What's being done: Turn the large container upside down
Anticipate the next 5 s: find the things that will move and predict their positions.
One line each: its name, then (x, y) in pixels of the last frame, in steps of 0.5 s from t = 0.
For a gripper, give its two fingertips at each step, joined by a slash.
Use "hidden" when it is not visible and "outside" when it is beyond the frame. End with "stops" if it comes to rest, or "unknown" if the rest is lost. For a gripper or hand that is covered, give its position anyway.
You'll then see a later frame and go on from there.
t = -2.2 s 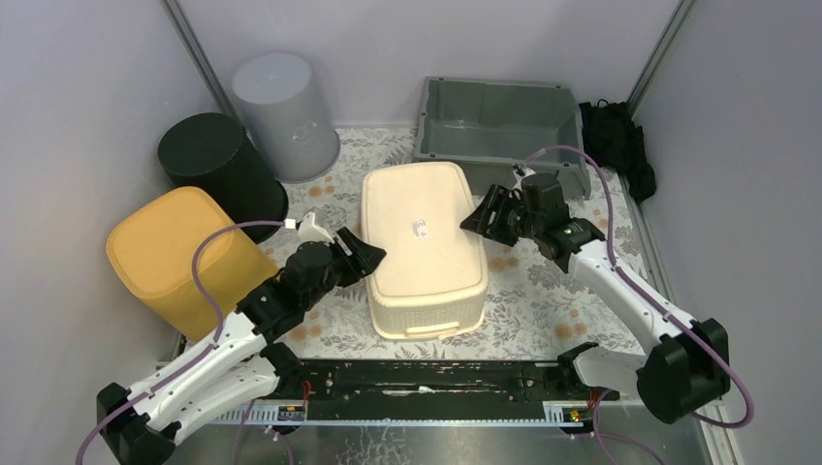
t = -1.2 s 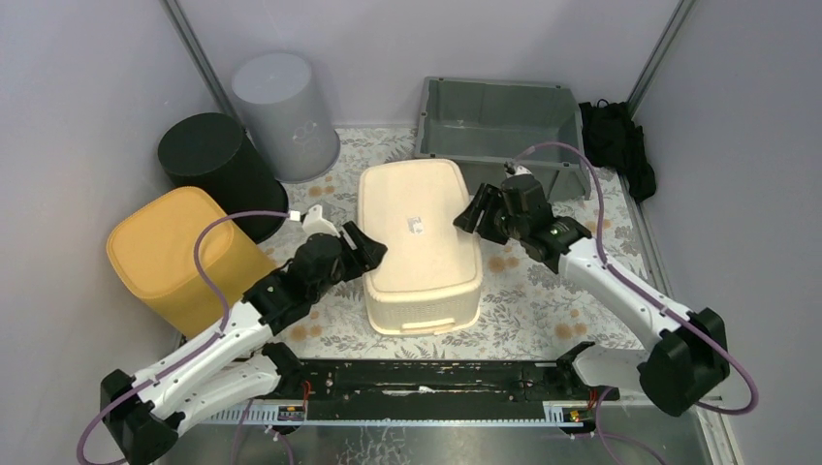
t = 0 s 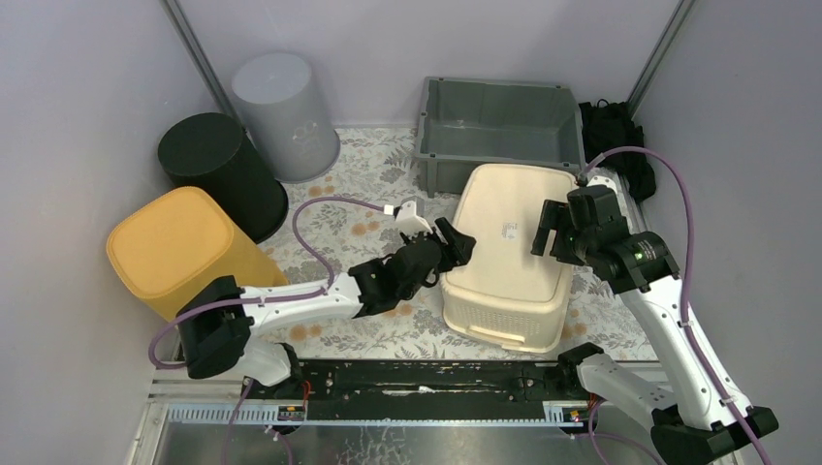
cream plastic basket: (510, 259) (511, 262) (505, 262) (513, 258) (523, 253) (523, 254) (523, 256) (523, 257) (558, 256) (592, 254) (625, 256)
robot's left gripper: (452, 246)/(473, 240) (455, 244)/(482, 239) (447, 251)/(480, 250) (450, 253)/(482, 253) (470, 276)/(500, 280) (474, 274)/(502, 281) (415, 238)/(439, 244) (374, 240)/(398, 243) (372, 242)/(398, 245) (379, 244)/(406, 246) (381, 244)/(408, 247)
robot's right gripper: (532, 242)/(569, 249) (534, 251)/(571, 258) (527, 245)/(564, 252) (529, 243)/(570, 249) (542, 210)/(580, 224) (547, 203)/(585, 217) (456, 228)/(481, 224) (402, 282)/(432, 269) (424, 261)/(455, 258) (469, 244)/(500, 250) (508, 237)/(538, 246)

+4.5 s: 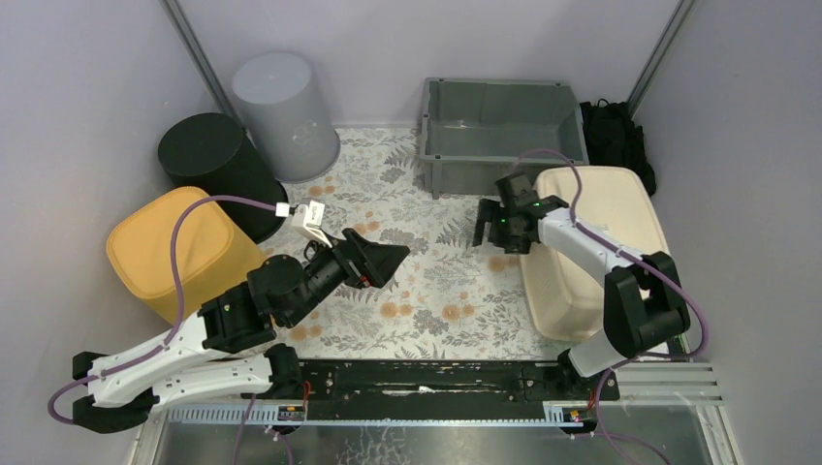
cream plastic basket: (595, 254) (626, 256) stops
robot's left gripper: (379, 244)/(406, 246) (380, 244)/(408, 247) (379, 248)/(407, 251) (374, 272)/(400, 274) (391, 297)/(417, 299) (390, 297)/(414, 299) (413, 255)/(439, 256) (408, 252)/(432, 253) (402, 258)/(425, 260) stops
robot's right gripper: (475, 244)/(505, 250) (508, 238)/(539, 246) (509, 231)/(539, 240) (440, 258)/(470, 253) (419, 294)/(449, 285) (430, 318)/(460, 312) (430, 306)/(459, 300) (434, 310)/(464, 305) (428, 309)/(457, 305) stops

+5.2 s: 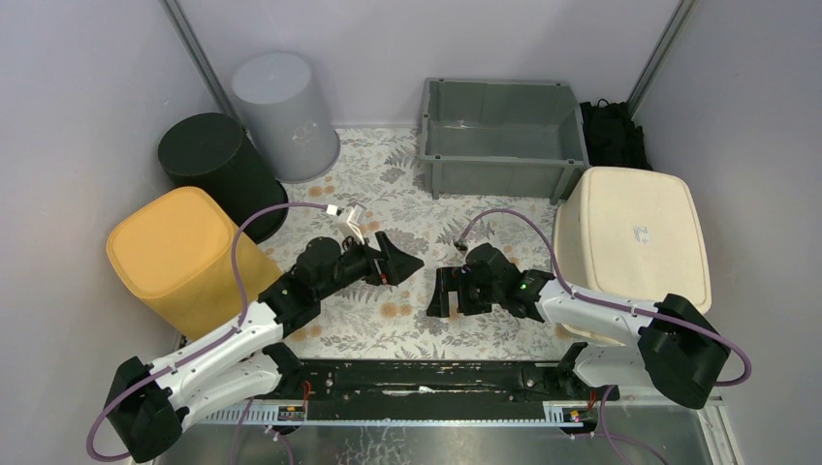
robot's left gripper: (399, 257)/(421, 259) (398, 257)/(420, 259) (397, 256)/(419, 258) (397, 256)/(419, 258) (396, 258)/(418, 259) (397, 259)/(419, 260) (397, 260)/(419, 261) (395, 258)/(416, 260) (382, 255)/(401, 259) stops
robot's right gripper: (428, 312)/(457, 309) (427, 314)/(456, 311) (427, 315)/(456, 312) (427, 316)/(455, 313) (426, 316)/(454, 313) (425, 315)/(453, 313) (425, 315)/(453, 313) (410, 290)/(439, 285) (416, 193)/(450, 192) (408, 150)/(440, 144) (404, 152)/(430, 146)

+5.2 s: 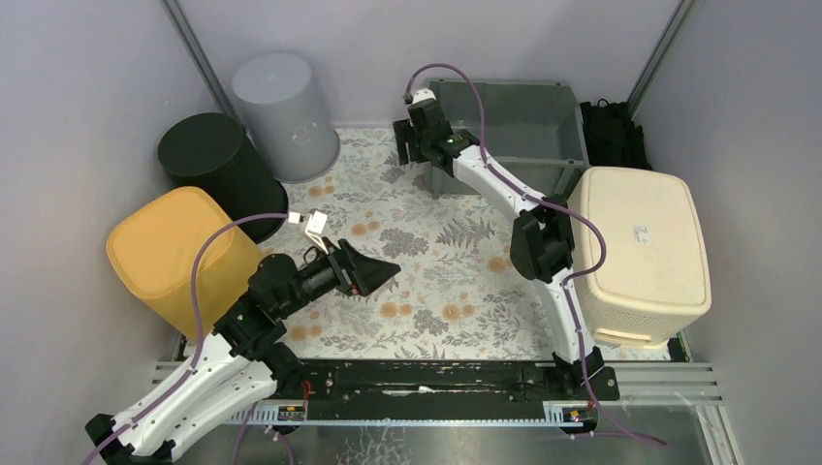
large gray bin: (502, 137) (500, 138) (493, 141) (474, 152) (453, 171) (447, 191) (447, 191) (447, 191) (447, 192) (445, 198) (449, 222)
robot's left gripper: (382, 262)/(400, 265) (382, 264)/(400, 267) (382, 264)/(400, 268) (381, 265)/(399, 269) (380, 264)/(398, 266) (376, 265)/(395, 268) (365, 263)/(385, 266) (354, 260)/(373, 264) (349, 260)/(366, 266) stops
robot's right gripper: (403, 154)/(428, 148) (417, 151)/(426, 149) (415, 163)/(423, 160) (402, 192)/(409, 188) (408, 226)/(413, 222) (413, 257)/(430, 244) (405, 245)/(423, 231) (388, 237)/(406, 223) (383, 234)/(397, 223) (389, 244)/(394, 239) (400, 285)/(405, 279)

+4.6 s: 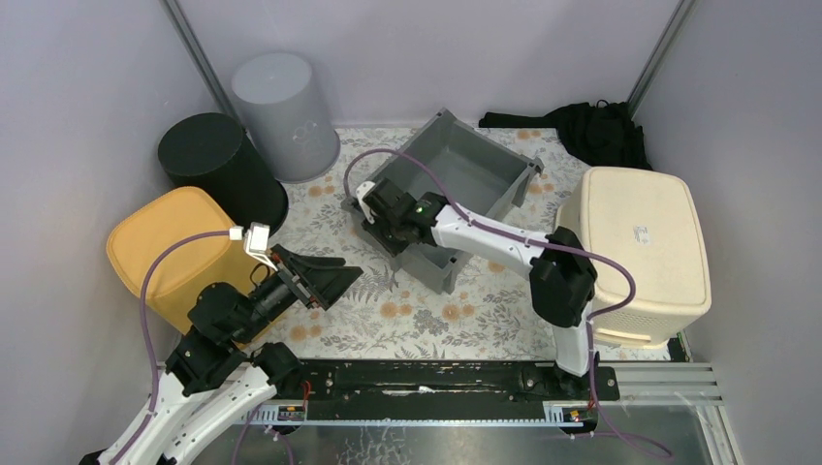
large gray bin: (444, 199) (450, 226) (451, 232) (454, 234) (459, 237) (465, 241) (478, 247) stops
robot's left gripper: (346, 260)/(362, 268) (346, 257)/(361, 266) (349, 255)/(364, 264) (349, 253)/(364, 263) (343, 253)/(356, 264) (341, 252)/(355, 263) (328, 247)/(345, 252) (330, 252)/(349, 255) (323, 258)/(340, 261) (318, 261)/(334, 266) (317, 263)/(333, 268)
robot's right gripper: (389, 248)/(394, 243) (403, 289)/(408, 282) (435, 316)/(445, 299) (423, 299)/(437, 281) (399, 288)/(403, 282) (416, 299)/(419, 293) (436, 314)/(459, 286) (402, 228)/(442, 225) (411, 220)/(441, 233) (414, 231)/(425, 237) (417, 234)/(423, 237)

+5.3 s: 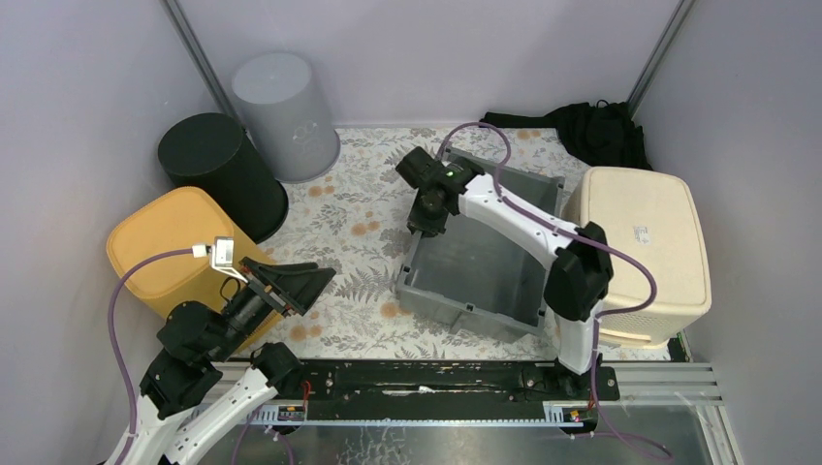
large gray bin: (480, 244) (445, 221) (394, 201) (383, 197) (375, 194) (380, 194) stops
robot's left gripper: (317, 263)/(334, 268) (314, 261)/(330, 266) (312, 259)/(328, 264) (314, 258)/(331, 263) (317, 257)/(335, 261) (326, 256)/(346, 258) (335, 258)/(356, 258) (344, 259)/(366, 258) (356, 257)/(377, 256) (357, 260)/(377, 260) (358, 263)/(377, 262)
robot's right gripper: (415, 232)/(420, 234) (388, 205)/(394, 207) (368, 178)/(372, 180) (379, 164)/(380, 168) (386, 175)/(391, 189) (411, 183)/(418, 204) (426, 187)/(427, 206) (432, 194)/(445, 210) (433, 202)/(446, 218) (431, 205)/(440, 219) (428, 201)/(437, 217)

